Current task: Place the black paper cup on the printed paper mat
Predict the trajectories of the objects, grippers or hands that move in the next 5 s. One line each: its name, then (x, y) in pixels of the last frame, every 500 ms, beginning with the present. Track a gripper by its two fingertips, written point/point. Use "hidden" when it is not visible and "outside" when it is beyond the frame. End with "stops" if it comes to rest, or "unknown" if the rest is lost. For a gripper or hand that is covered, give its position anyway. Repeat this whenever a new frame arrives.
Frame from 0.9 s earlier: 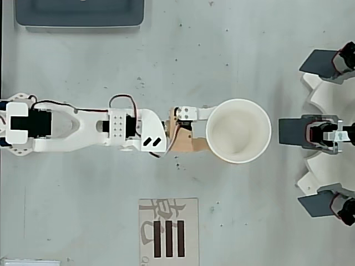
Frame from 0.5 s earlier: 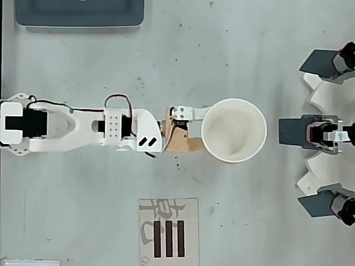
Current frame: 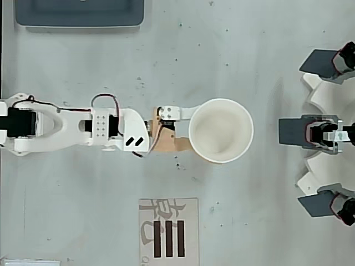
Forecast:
black paper cup with white interior: (221, 131) (193, 129) (166, 131) (153, 156) (142, 197) (149, 236) (165, 249) (169, 250) stops
gripper: (218, 130)/(218, 130) (193, 129)/(192, 129) (168, 129)/(168, 129) (159, 151)/(159, 151) (147, 193)/(148, 192) (154, 227)/(154, 227) (168, 242)/(168, 241) (172, 246)/(173, 245) (173, 246)/(175, 241) (158, 259)/(165, 246) (138, 252)/(148, 240)

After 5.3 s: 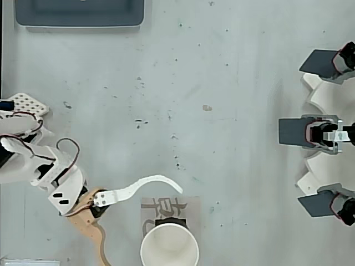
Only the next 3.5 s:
gripper: (127, 245)/(139, 235) (125, 220)/(139, 215) (139, 181)/(151, 180) (156, 138)/(162, 137) (186, 132)/(187, 132) (217, 131)/(217, 130) (236, 130)/(236, 130) (240, 130)/(240, 130)

